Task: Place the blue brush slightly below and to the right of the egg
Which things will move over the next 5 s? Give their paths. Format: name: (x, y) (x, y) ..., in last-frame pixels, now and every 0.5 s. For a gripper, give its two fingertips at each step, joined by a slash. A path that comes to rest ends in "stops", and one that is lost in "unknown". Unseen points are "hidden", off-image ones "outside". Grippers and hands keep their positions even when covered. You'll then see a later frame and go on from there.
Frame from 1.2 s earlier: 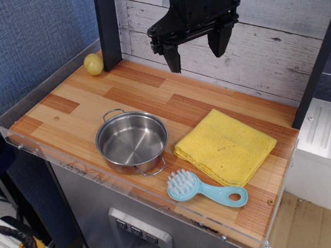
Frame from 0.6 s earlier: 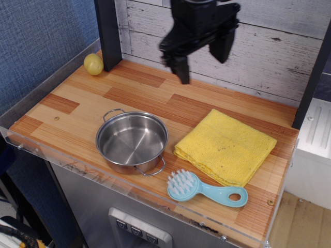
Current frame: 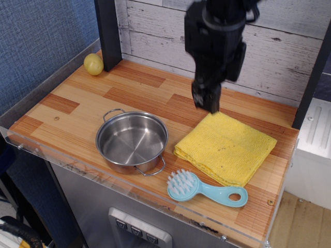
light blue brush: (205, 190) (205, 190) (205, 190) (205, 190) (205, 190) (205, 189) (206, 188) (207, 185) (217, 160) (211, 105) (182, 66)
black robot gripper: (213, 113)/(233, 81) (197, 167)/(213, 131) (184, 210)/(201, 169) (187, 208)/(203, 168) (186, 200)/(201, 162) (187, 203)/(201, 169) (189, 206)/(201, 176) (190, 206)/(201, 180) (197, 177)/(210, 151) (185, 121)/(204, 95) (162, 82)/(180, 59)

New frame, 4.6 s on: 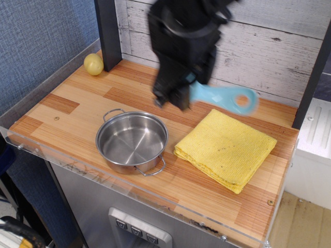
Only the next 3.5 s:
light blue brush: (209, 94) (175, 60) (150, 55) (132, 71) (128, 81) (128, 87) stops
black robot gripper: (183, 110)/(202, 84) (157, 76)/(174, 53) (134, 69)/(150, 49) (117, 82)/(131, 65) (112, 94)/(127, 76) (111, 101)/(127, 82) (110, 99)/(129, 79) (104, 72)/(125, 50)

